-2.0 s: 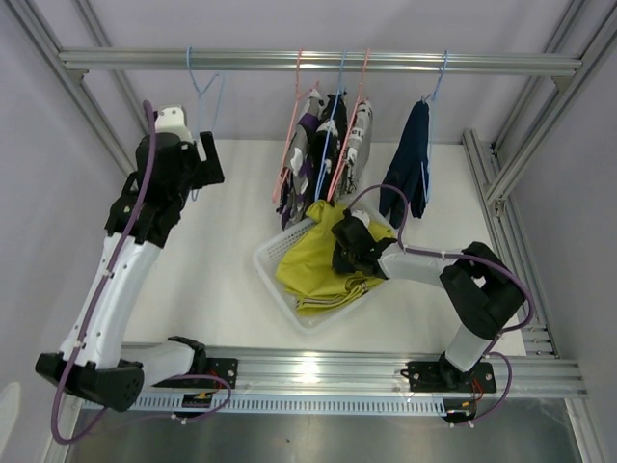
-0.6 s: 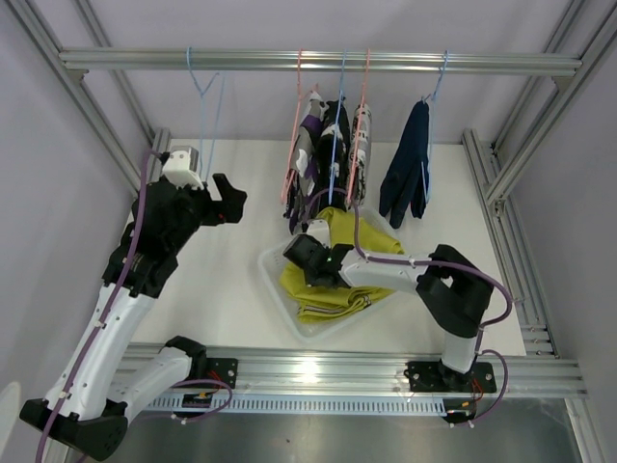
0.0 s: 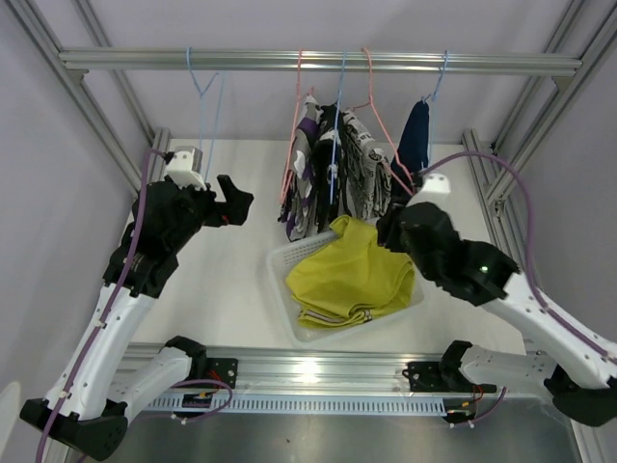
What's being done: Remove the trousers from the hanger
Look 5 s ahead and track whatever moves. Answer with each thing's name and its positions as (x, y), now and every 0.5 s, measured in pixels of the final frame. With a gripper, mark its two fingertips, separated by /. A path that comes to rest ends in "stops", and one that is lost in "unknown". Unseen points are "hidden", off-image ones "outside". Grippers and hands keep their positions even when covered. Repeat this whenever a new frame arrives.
dark blue jeans: (408, 169) (408, 169) (408, 169) (412, 165) (405, 168) (403, 172) (405, 168) (405, 170) (412, 178) (410, 196) (421, 208)
light blue wire hanger: (431, 130) (431, 130) (431, 130) (440, 133) (431, 134) (434, 127) (439, 112) (440, 116) (454, 139) (458, 159) (460, 171)
pink wire hanger: (378, 131) (363, 129) stops
robot's left gripper: (217, 194)/(252, 196) (220, 194)/(254, 196) (226, 195)/(259, 198) (231, 196)/(262, 199) (231, 196)/(263, 199) (231, 196)/(263, 200) (231, 196)/(263, 200) (232, 197)/(263, 200) (237, 197)/(266, 205) (280, 224)/(309, 247) (338, 253)/(377, 275)
robot's right gripper: (378, 222)/(393, 223) (416, 191)/(443, 196) (428, 140)/(456, 148) (431, 127)/(441, 133) (432, 120)/(432, 120) (435, 107)/(435, 107) (442, 85)/(442, 85) (445, 95)/(445, 95) (457, 116)/(457, 116) (464, 138)/(464, 138) (464, 149)/(464, 149)

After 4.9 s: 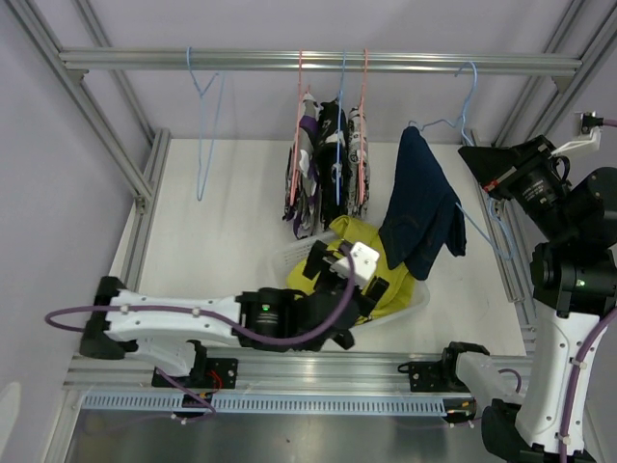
dark blue jeans: (422, 207) (414, 212) (405, 213) (403, 212) (401, 213) (402, 215) (400, 218) (390, 217) (377, 215) (374, 214) (371, 214)
light blue wire hanger: (462, 170) (448, 178) (435, 182) (433, 185) (434, 190) (435, 196) (433, 202) (424, 211) (412, 220) (402, 226) (397, 226)
robot's left gripper: (334, 252)/(373, 274) (348, 246)/(390, 265) (403, 241)/(446, 266) (406, 233)/(445, 253) (411, 230)/(433, 240) (414, 226)/(433, 233) (416, 229)/(416, 229) (380, 223)/(380, 223) (364, 225)/(364, 225) (356, 225)/(356, 225) (353, 225)/(353, 225)
robot's right gripper: (465, 147)/(465, 147) (448, 155)/(448, 155) (431, 159)/(431, 159) (431, 161)/(431, 161) (431, 168)/(431, 168) (431, 177)/(431, 177) (431, 182)/(431, 182) (430, 196)/(430, 196) (415, 216)/(415, 216) (404, 223)/(404, 223) (396, 224)/(396, 224)

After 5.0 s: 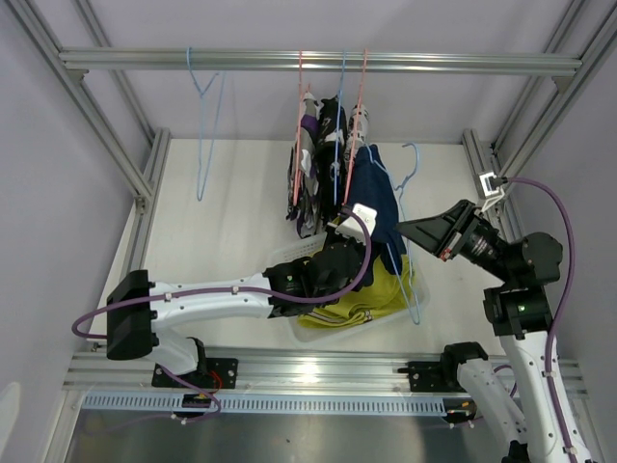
robot's left gripper: (353, 225)/(353, 225) (336, 226)/(355, 234) (348, 242)/(375, 255) (362, 251)/(388, 264) (362, 253)/(384, 264) (358, 249)/(381, 259) (355, 236)/(378, 245) (361, 240)/(383, 248) (372, 233)/(393, 240) (374, 226)/(381, 228) (376, 224)/(376, 224)
robot's right gripper: (396, 223)/(396, 223) (389, 223)/(389, 223) (387, 220)/(387, 220) (388, 219)/(388, 219) (388, 218)/(388, 218) (388, 218)/(388, 218) (388, 219)/(388, 219) (388, 219)/(388, 219) (388, 220)/(388, 220) (389, 224)/(389, 224) (386, 235)/(386, 235)

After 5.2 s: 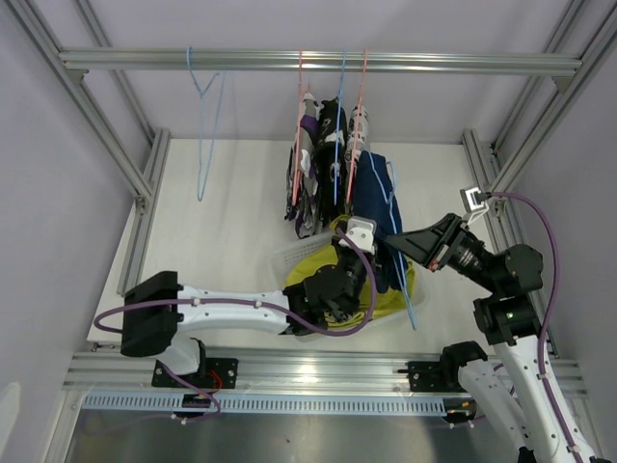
dark blue jeans: (376, 223) (362, 226) (349, 229) (334, 232) (316, 236) (306, 248) (316, 263) (326, 278) (337, 289) (350, 292) (351, 292)
light blue wire hanger: (391, 235) (390, 236) (389, 236) (389, 241) (392, 249) (400, 247) (406, 238) (411, 229) (418, 226) (429, 233) (430, 233)
pink wire hanger: (357, 128) (352, 127) (347, 125) (344, 124) (344, 123) (345, 125) (351, 127) (357, 128) stops
robot's left gripper: (373, 222)/(373, 222) (370, 222)/(370, 222) (346, 214)/(346, 214) (314, 209)/(314, 209) (301, 208)/(301, 208) (263, 223)/(263, 223) (284, 234)/(284, 234) (353, 265)/(353, 265) (378, 268)/(406, 285) (359, 258)/(397, 281) (332, 274)/(355, 287)
robot's right gripper: (386, 236)/(386, 236) (384, 238)/(384, 238) (383, 241)/(383, 241) (394, 242)/(394, 242) (395, 257)/(395, 257) (405, 252)/(405, 252) (408, 245)/(408, 245) (414, 238)/(414, 238) (422, 238)/(422, 238) (426, 237)/(426, 237) (427, 237)/(427, 237)

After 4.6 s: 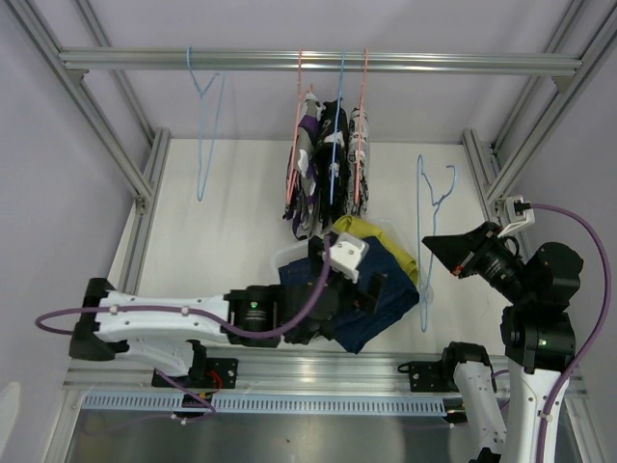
white plastic basket: (351, 280) (351, 280) (355, 285) (359, 290) stops
dark blue jeans: (351, 292) (351, 293) (356, 296) (361, 299) stops
light blue wire hanger: (430, 233) (430, 234) (430, 235) (431, 237) (428, 245) (427, 245) (427, 226) (431, 188) (436, 147) (434, 123) (431, 119)
robot's left gripper: (346, 252)/(385, 274) (336, 281)/(355, 292) (357, 306)/(372, 314) (353, 293)/(372, 304) (375, 289)/(393, 301) (372, 287)/(394, 300) (335, 258)/(364, 276) (225, 219)/(258, 233) (207, 207)/(248, 221) (196, 211)/(236, 220) (198, 214)/(238, 223)
robot's right gripper: (426, 237)/(426, 237) (427, 237)/(427, 237) (427, 241)/(427, 241) (427, 241)/(427, 241) (426, 248)/(426, 248) (422, 253)/(422, 253) (425, 230)/(425, 230) (431, 183)/(431, 183) (435, 141)/(435, 141) (433, 109)/(433, 109) (427, 112)/(427, 112)

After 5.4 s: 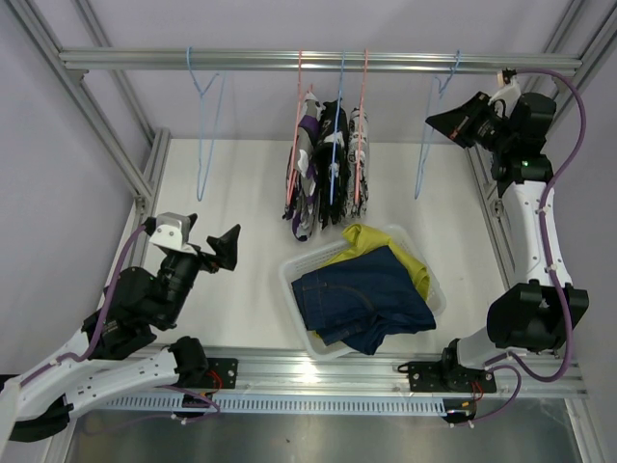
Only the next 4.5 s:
pink wire hanger: (361, 129) (361, 129) (361, 129) (361, 129) (361, 129) (361, 128) (364, 127) (368, 126) (375, 122) (384, 116)
robot's right gripper: (429, 120)/(429, 120) (429, 138)/(440, 147) (450, 145)/(470, 152) (395, 142)/(405, 145) (363, 127)/(373, 130) (349, 124)/(352, 125) (352, 125)/(352, 125) (357, 121)/(357, 121) (365, 113)/(365, 113) (376, 102)/(376, 102)

